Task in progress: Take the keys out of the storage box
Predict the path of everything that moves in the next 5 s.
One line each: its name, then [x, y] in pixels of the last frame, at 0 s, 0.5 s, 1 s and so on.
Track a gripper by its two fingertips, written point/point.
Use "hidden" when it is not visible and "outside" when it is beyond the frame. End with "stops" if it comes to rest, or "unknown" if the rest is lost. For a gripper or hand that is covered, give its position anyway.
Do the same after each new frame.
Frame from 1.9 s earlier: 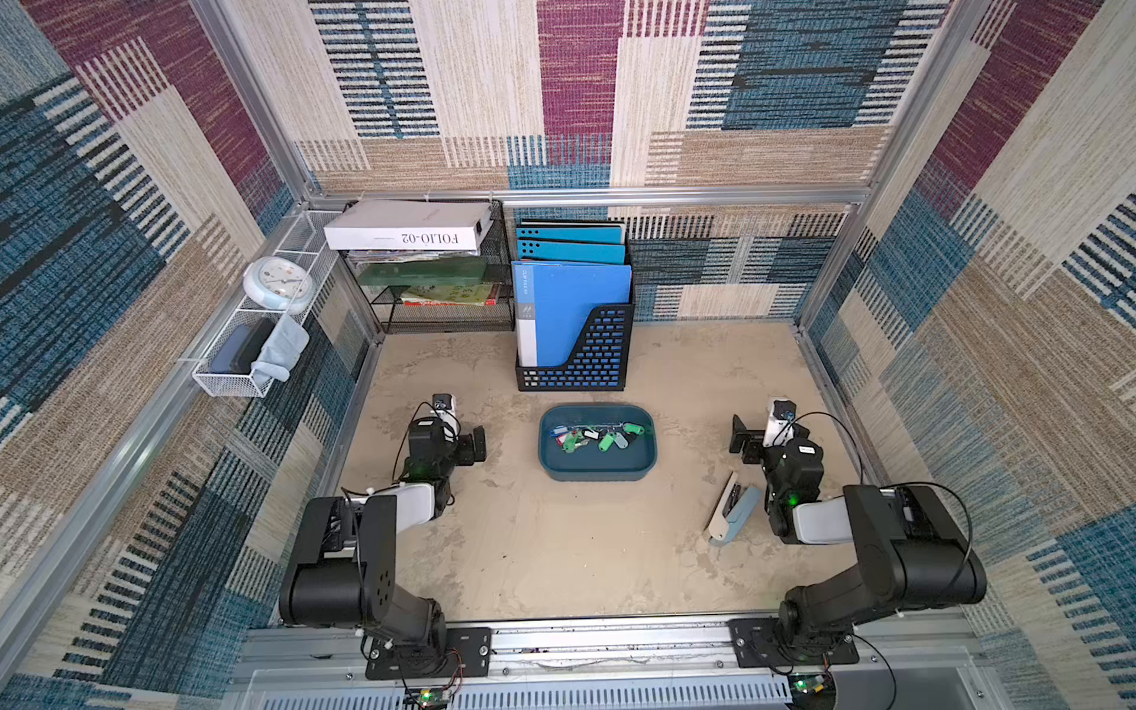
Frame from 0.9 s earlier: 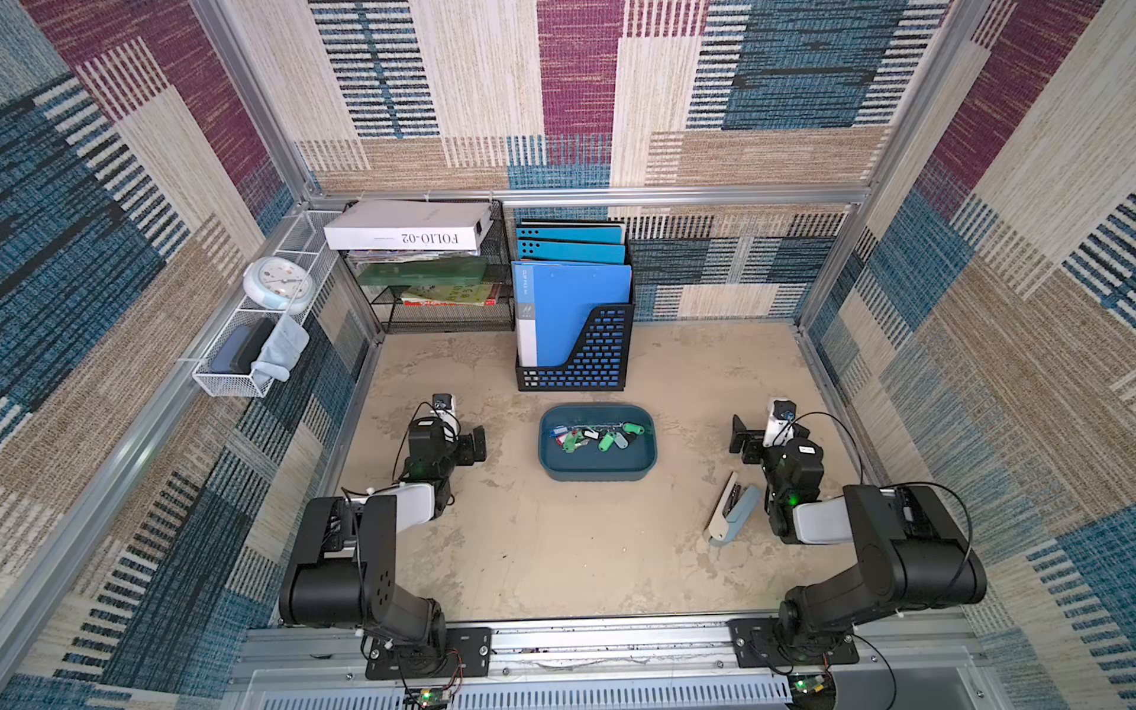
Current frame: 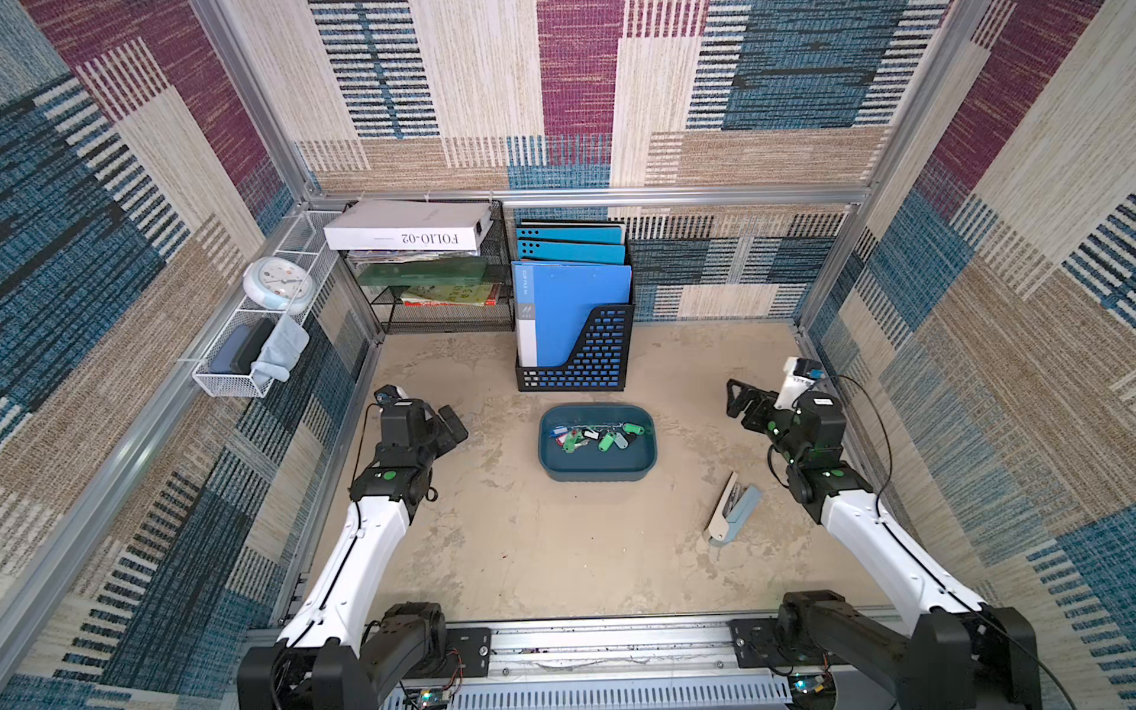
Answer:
key with green tag: [607, 440] hidden hidden hidden hidden hidden hidden [622, 448] [639, 508] [644, 511] hidden
robot's left gripper: [412, 439]/[453, 415] [446, 447]/[488, 430] [446, 446]/[488, 430] [447, 445]/[489, 429] [450, 446]/[491, 430] [450, 446]/[492, 431] [451, 447]/[492, 432] [465, 442]/[505, 430] [502, 431]/[542, 428] [507, 433]/[548, 432] [512, 440]/[552, 433]
robot's right gripper: [729, 382]/[768, 393] [590, 431]/[624, 420] [594, 436]/[612, 431] [607, 433]/[618, 431] [606, 424]/[618, 422] [607, 420]/[613, 419] [612, 413]/[613, 413] [618, 430]/[619, 430] [634, 499]/[635, 498] [643, 498]/[644, 497] [647, 483]/[648, 482]

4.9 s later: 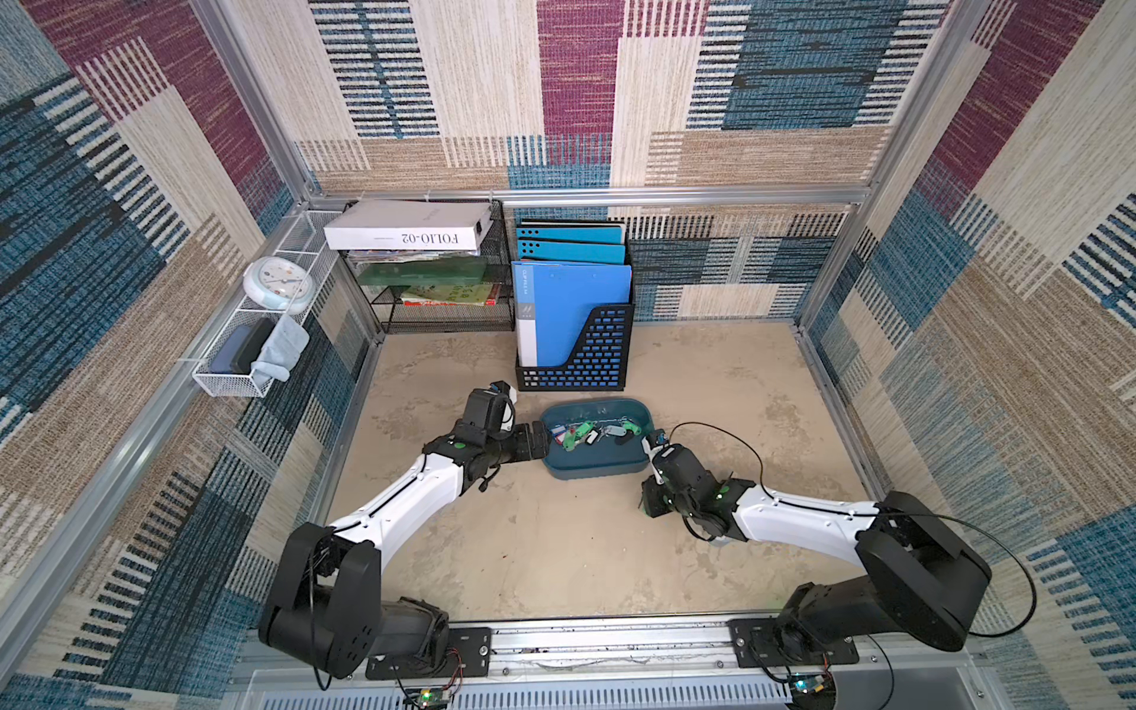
robot's left gripper: [512, 442]/[551, 436] [515, 435]/[554, 429] [519, 430]/[559, 425] [545, 423]/[584, 426] [580, 423]/[603, 425] [574, 434]/[592, 435] [580, 430]/[582, 430] [573, 430]/[592, 432] [579, 432]/[586, 432] [581, 424]/[583, 424] [576, 412]/[578, 412]
robot's right gripper: [646, 485]/[647, 485] [633, 477]/[654, 471] [620, 422]/[641, 417] [644, 419]/[688, 417] [676, 419]/[721, 421] [674, 422]/[719, 422] stops

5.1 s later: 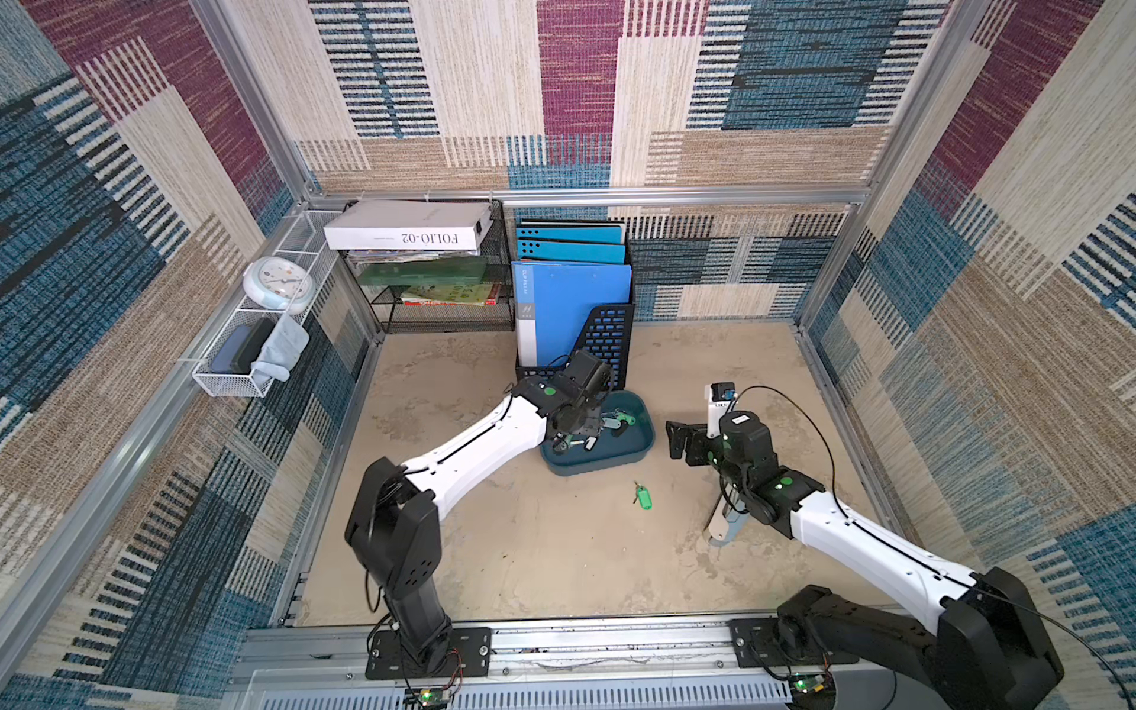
robot's left gripper: [577, 417]/[579, 417] [601, 488]/[603, 489] [609, 503]/[611, 504] [595, 497]/[615, 502] [511, 458]/[559, 455] [528, 441]/[552, 434] [552, 417]/[565, 415] [535, 412]/[569, 406] [519, 426]/[556, 421] stops
robot's right gripper: [668, 424]/[711, 422] [668, 420]/[711, 419] [671, 424]/[714, 424] [667, 429]/[710, 427] [624, 425]/[662, 417] [602, 421]/[634, 413] [605, 422]/[631, 416] [615, 422]/[638, 419] [623, 416]/[630, 415] [628, 410]/[629, 410] [625, 405]/[627, 404]

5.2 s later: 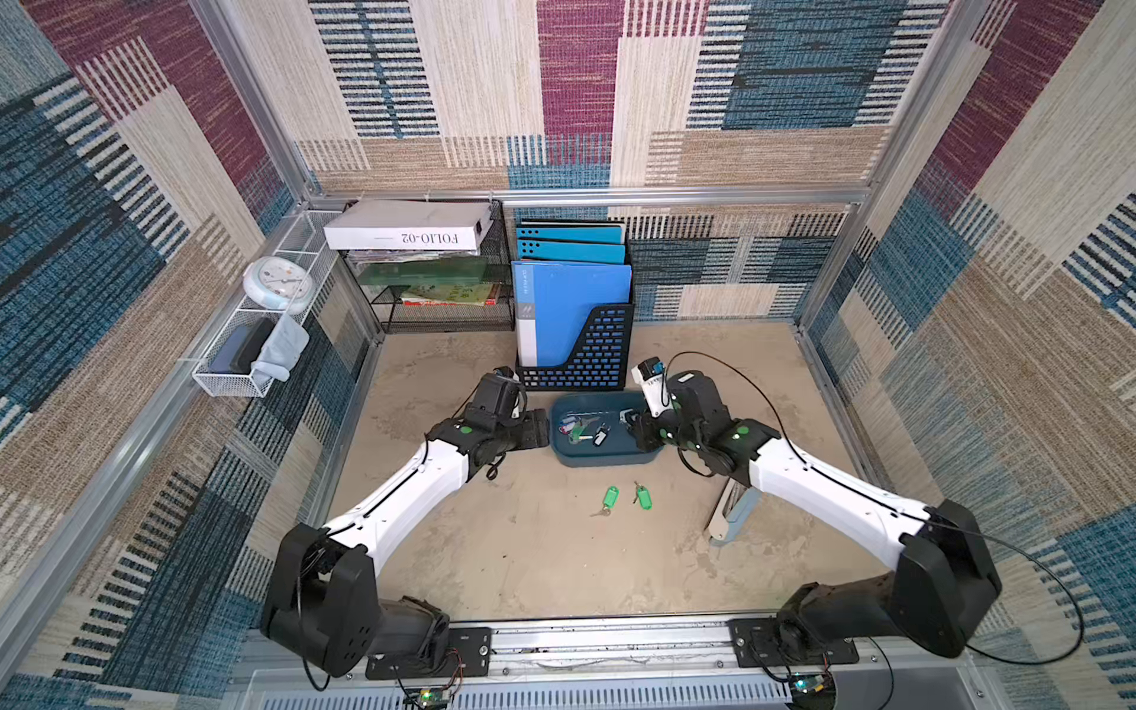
key with light blue tag: [628, 417] [622, 481] [633, 518] [651, 537] stops
robot's left gripper: [511, 430]/[548, 425] [505, 435]/[543, 428] [499, 442]/[537, 435] [499, 443]/[537, 435] [508, 440]/[551, 435] [539, 417]/[585, 419] [587, 410]/[624, 415] [615, 415]/[644, 418] [625, 420]/[635, 421] [625, 408]/[626, 409] [581, 424]/[583, 424]
robot's right gripper: [626, 417]/[628, 416] [619, 497]/[620, 496] [650, 528]/[651, 527] [659, 539]/[660, 538] [650, 542]/[665, 539] [650, 504]/[685, 495] [678, 462]/[718, 463] [679, 435]/[724, 437] [684, 434]/[730, 435] [688, 435]/[734, 436] [667, 438]/[712, 436]

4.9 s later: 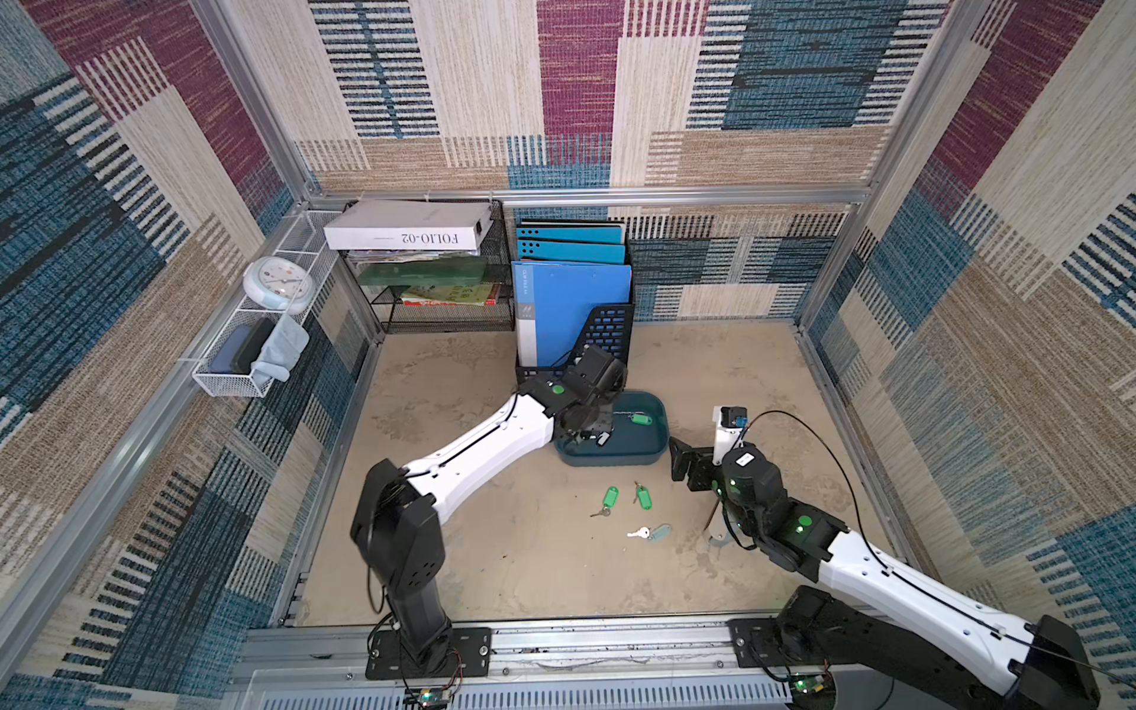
key with green tag: [639, 419] [639, 419] [639, 419] [639, 419] hidden hidden hidden hidden hidden [609, 517] [619, 552]
robot's left gripper: [591, 412]/[593, 412] [557, 484]/[558, 484] [572, 487]/[573, 487] [564, 491]/[582, 489] [518, 456]/[569, 450] [507, 438]/[557, 438] [503, 436]/[553, 436] [502, 437]/[551, 436] [502, 438]/[551, 436] [494, 448]/[543, 442] [484, 460]/[534, 452]
robot's right gripper: [672, 440]/[717, 438] [634, 426]/[676, 422] [628, 433]/[667, 428] [627, 436]/[667, 431] [619, 429]/[648, 425] [623, 417]/[643, 416] [625, 408]/[626, 408] [623, 409]/[624, 409] [619, 411]/[621, 410] [607, 509]/[607, 509] [613, 543]/[614, 543]

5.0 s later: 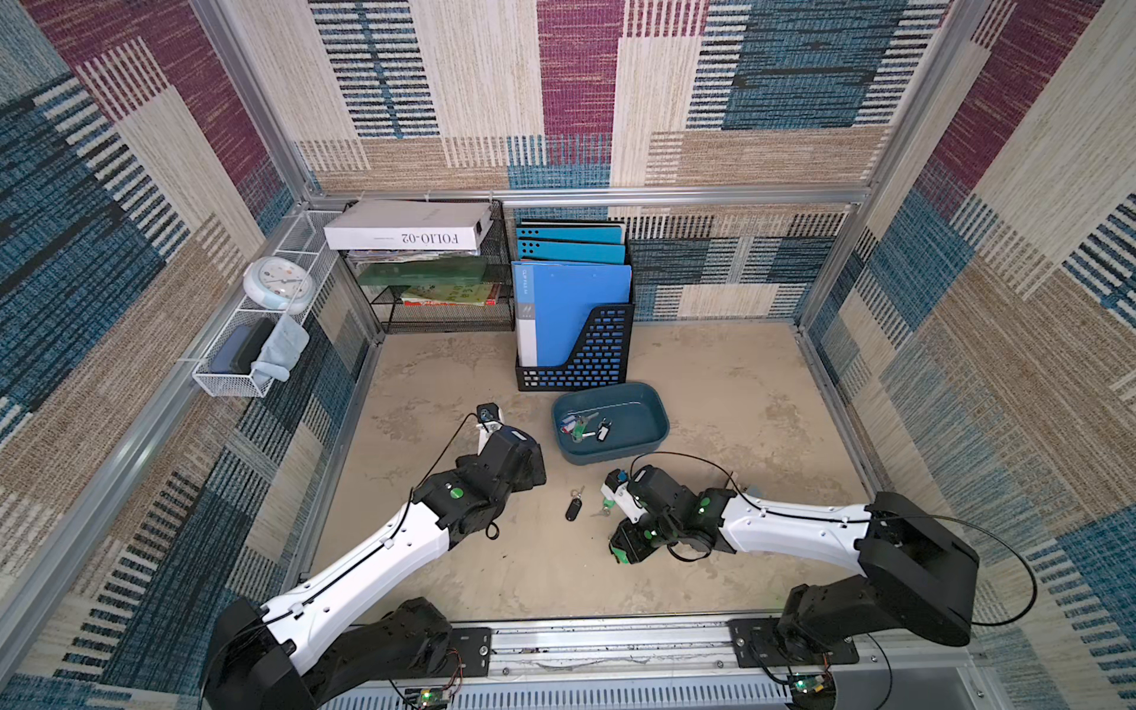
key with dark blue tag: [572, 419] [572, 419] [572, 419] [572, 419] [570, 418] [568, 417] [568, 417] hidden [575, 415] [580, 428] [579, 517]
robot's right gripper: [613, 543]/[614, 543] [605, 533]/[607, 532] [600, 491]/[625, 478] [596, 418]/[625, 413] [575, 424]/[597, 417] [575, 415]/[575, 414] [576, 420]/[577, 419] [558, 426]/[573, 419] [571, 415]/[572, 415] [584, 415]/[585, 414] [581, 517]/[582, 516]

